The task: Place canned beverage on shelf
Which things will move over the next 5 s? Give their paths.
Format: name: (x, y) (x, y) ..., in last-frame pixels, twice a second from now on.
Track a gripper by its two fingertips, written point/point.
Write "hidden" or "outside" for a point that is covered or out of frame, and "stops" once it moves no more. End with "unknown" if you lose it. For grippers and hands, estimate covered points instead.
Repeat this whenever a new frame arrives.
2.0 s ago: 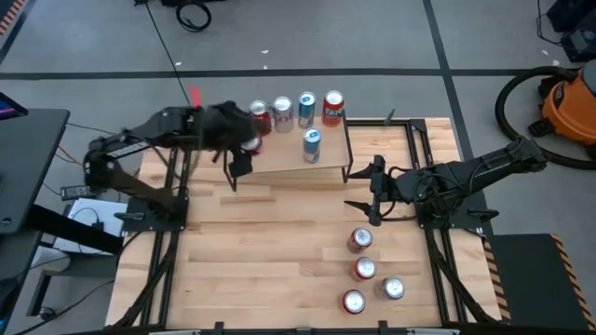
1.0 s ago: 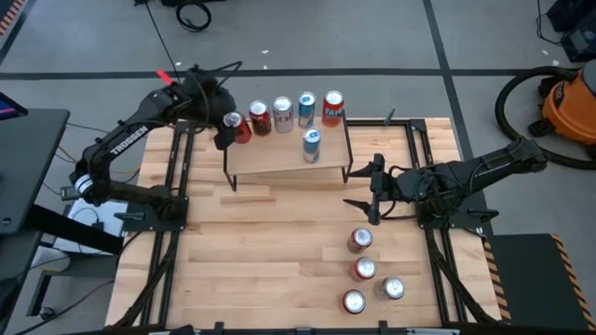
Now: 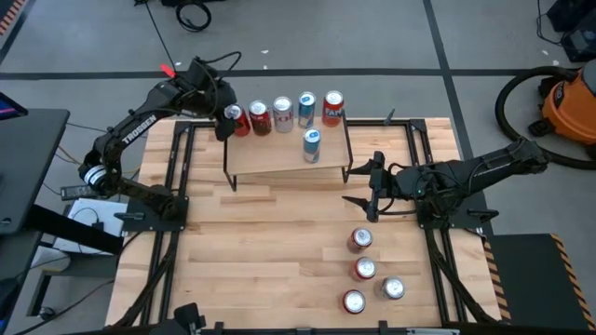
robot's left gripper: (238, 109)/(242, 125) (238, 108)/(243, 124) (236, 107)/(242, 123) (235, 104)/(243, 124) (234, 97)/(243, 116) (229, 95)/(242, 111) (235, 95)/(251, 110) (258, 110)/(267, 135) (273, 143)/(278, 170) (285, 190)/(283, 219) (297, 212)/(293, 239)
robot's right gripper: (342, 196)/(346, 173) (342, 196)/(346, 173) (342, 196)/(346, 173) (342, 196)/(346, 173) (342, 196)/(346, 173) (342, 196)/(346, 173) (342, 196)/(346, 173) (342, 196)/(346, 173) (342, 200)/(346, 177) (346, 222)/(349, 201) (380, 229)/(387, 210)

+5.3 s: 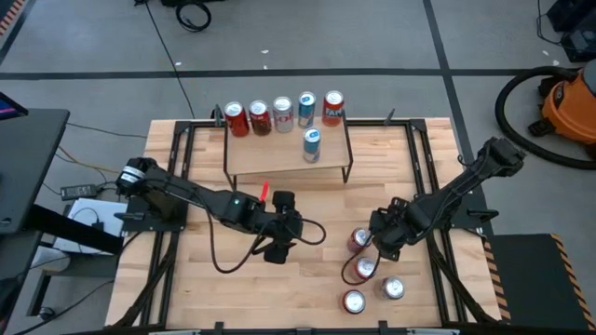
dark red soda can: (359, 240) (351, 238) (343, 235) (334, 231) (326, 226) (325, 223) (325, 224) (324, 226) stops
robot's left gripper: (300, 214)/(296, 242) (296, 217)/(294, 244) (300, 223)/(297, 249) (301, 227)/(296, 253) (297, 230)/(292, 256) (311, 218)/(307, 244) (319, 208)/(314, 233) (320, 214)/(316, 237) (317, 222)/(313, 245) (310, 218)/(307, 241) (309, 215)/(307, 239)
robot's right gripper: (382, 242)/(387, 222) (369, 243)/(374, 224) (355, 239)/(358, 219) (339, 237)/(339, 217) (331, 234)/(328, 214) (341, 236)/(339, 216) (338, 247)/(334, 227) (337, 255)/(333, 235) (337, 252)/(334, 231) (334, 245)/(332, 224) (337, 250)/(335, 229)

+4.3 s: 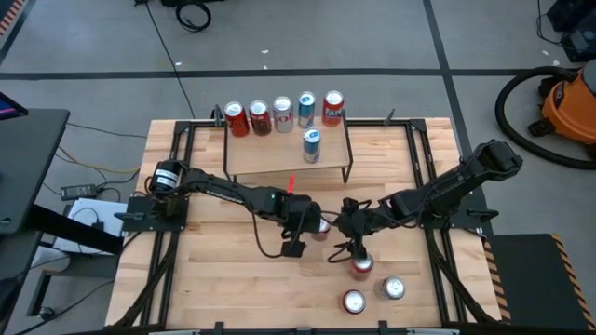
dark red soda can: (320, 229) (320, 227) (319, 226) (319, 226) (319, 227) (319, 227) (316, 224) (307, 218) (297, 204) (285, 180) (272, 156)
robot's left gripper: (310, 221)/(306, 245) (310, 217)/(307, 241) (314, 209)/(312, 234) (325, 209)/(323, 234) (326, 212)/(324, 236) (324, 215)/(323, 237) (321, 215)/(320, 235) (313, 209)/(311, 229) (300, 201)/(298, 222) (288, 180)/(287, 202) (274, 142)/(277, 162)
robot's right gripper: (335, 245)/(332, 224) (337, 250)/(334, 228) (339, 246)/(338, 224) (344, 239)/(345, 217) (346, 240)/(346, 217) (347, 238)/(348, 215) (346, 235)/(346, 211) (344, 225)/(345, 200) (346, 203)/(350, 177) (345, 190)/(353, 165) (344, 189)/(352, 164)

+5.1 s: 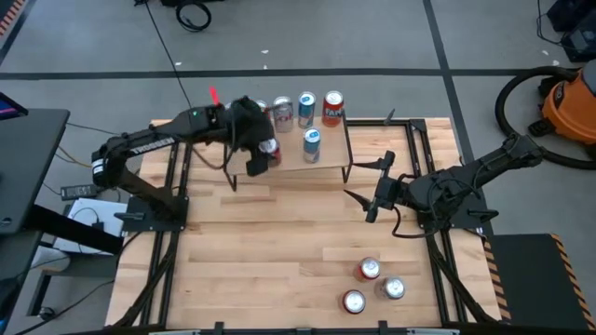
robot's left gripper: (272, 138)/(275, 157) (266, 130)/(269, 148) (270, 138)/(272, 156) (267, 134)/(270, 156) (270, 127)/(273, 152) (285, 144)/(285, 173) (294, 203)/(289, 230) (314, 234)/(308, 260) (328, 268)/(319, 294) (335, 288)/(326, 315) (340, 287)/(332, 313)
robot's right gripper: (344, 189)/(352, 164) (344, 190)/(351, 165) (344, 190)/(351, 165) (344, 191)/(351, 166) (344, 191)/(351, 166) (343, 193)/(350, 168) (345, 219)/(348, 195) (349, 251)/(349, 227) (352, 288)/(352, 261) (361, 315)/(362, 289) (363, 307)/(367, 283)

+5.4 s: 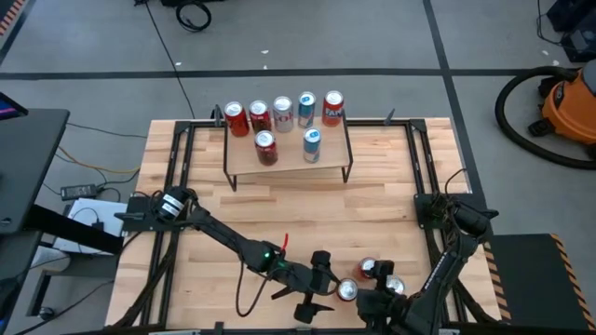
red soda can: (346, 290) (342, 284) (339, 280) (338, 279) (337, 282) (332, 277) (321, 261) (304, 242) (281, 216) (258, 190) (245, 165)
robot's left gripper: (341, 283)/(334, 310) (338, 272)/(333, 297) (341, 269)/(335, 294) (341, 273)/(334, 297) (342, 275)/(334, 297) (339, 270)/(332, 290) (324, 250)/(319, 271) (309, 230)/(305, 252) (288, 199)/(287, 222) (260, 176)/(264, 198) (239, 153)/(246, 172)
robot's right gripper: (359, 293)/(363, 270) (353, 291)/(357, 267) (345, 288)/(350, 265) (344, 288)/(349, 265) (345, 289)/(349, 266) (351, 297)/(355, 273) (347, 285)/(353, 262) (342, 255)/(349, 233) (334, 220)/(341, 197) (338, 197)/(343, 173) (337, 202)/(338, 177)

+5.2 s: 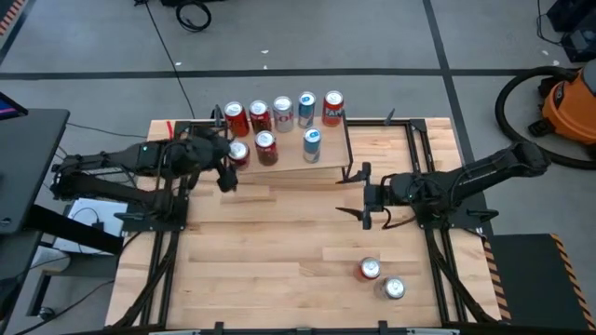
robot's left gripper: (236, 142)/(246, 160) (236, 132)/(246, 149) (238, 131)/(247, 146) (238, 132)/(248, 146) (236, 134)/(247, 152) (237, 135)/(246, 152) (237, 138)/(246, 154) (235, 142)/(244, 158) (232, 138)/(243, 157) (238, 133)/(247, 157) (254, 151)/(259, 180)
robot's right gripper: (336, 207)/(336, 183) (336, 207)/(335, 184) (332, 213)/(330, 190) (332, 214)/(330, 191) (333, 214)/(330, 192) (333, 215)/(331, 192) (333, 217)/(331, 194) (333, 217)/(331, 194) (333, 217)/(331, 194) (333, 217)/(331, 194) (334, 213)/(335, 191)

